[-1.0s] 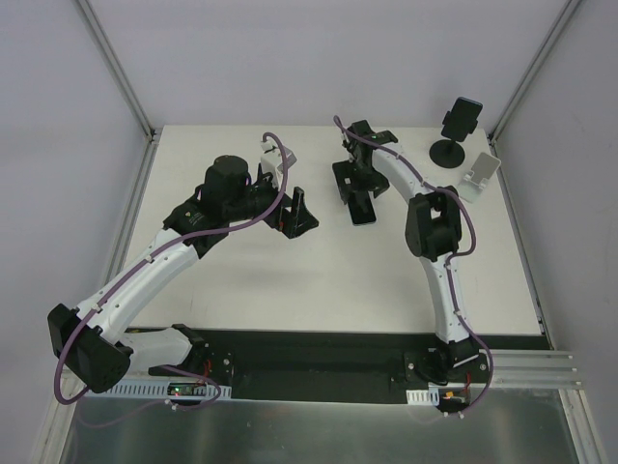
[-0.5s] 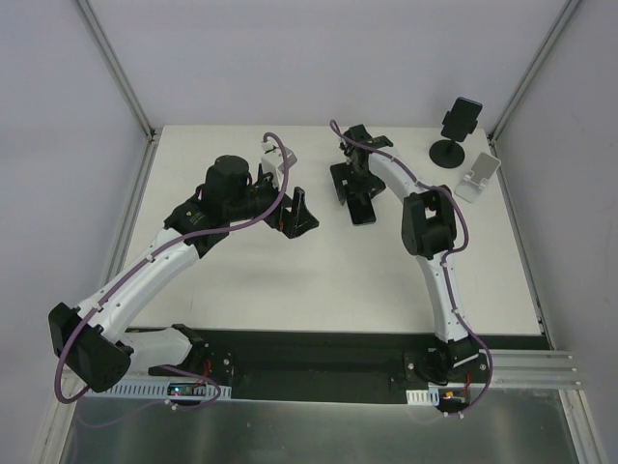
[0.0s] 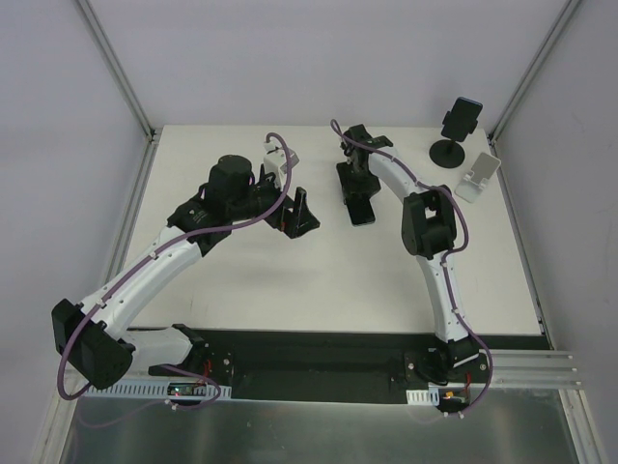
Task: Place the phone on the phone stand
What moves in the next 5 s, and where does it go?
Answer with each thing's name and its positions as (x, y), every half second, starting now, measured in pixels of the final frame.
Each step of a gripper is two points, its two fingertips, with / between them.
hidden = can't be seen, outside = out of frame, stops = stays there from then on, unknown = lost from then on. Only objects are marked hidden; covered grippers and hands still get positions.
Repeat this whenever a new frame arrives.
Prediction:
black phone: (358, 200) (371, 205) (389, 198) (398, 196) hidden (495, 154) (495, 154) (493, 160) (491, 161) (487, 155) (486, 158)
robot's left gripper: (297, 203)/(320, 222) (297, 204)/(320, 222) (297, 204)/(320, 222) (297, 204)/(320, 222) (298, 205)/(321, 223) (299, 212)/(323, 228) (300, 214)/(323, 229) stops
robot's right gripper: (351, 202)/(367, 198) (362, 204)/(382, 201) (380, 192)/(401, 193) (397, 185)/(418, 189) (467, 157)/(487, 166) (481, 144)/(501, 153) (484, 141)/(504, 150) (484, 151)/(504, 160) (491, 150)/(509, 161) (484, 142)/(503, 154) (483, 149)/(500, 160)

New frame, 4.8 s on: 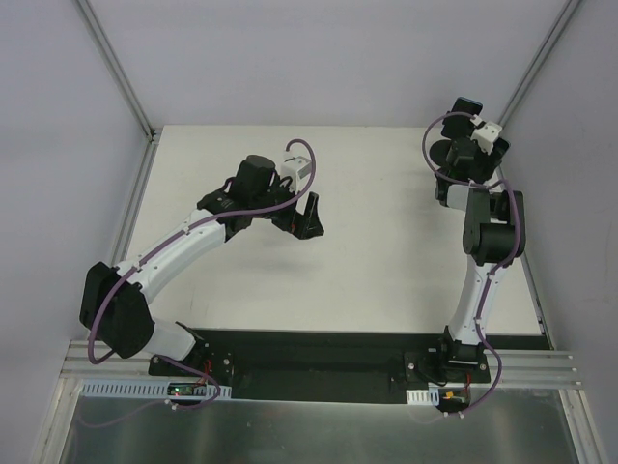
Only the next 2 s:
robot's left gripper: (301, 216)/(324, 231) (301, 217)/(324, 231) (301, 217)/(324, 231) (298, 208)/(321, 224) (291, 197)/(314, 217)
robot's right gripper: (482, 148)/(500, 159) (483, 150)/(500, 161) (478, 154)/(503, 170) (461, 163)/(492, 177) (393, 206)/(430, 206)

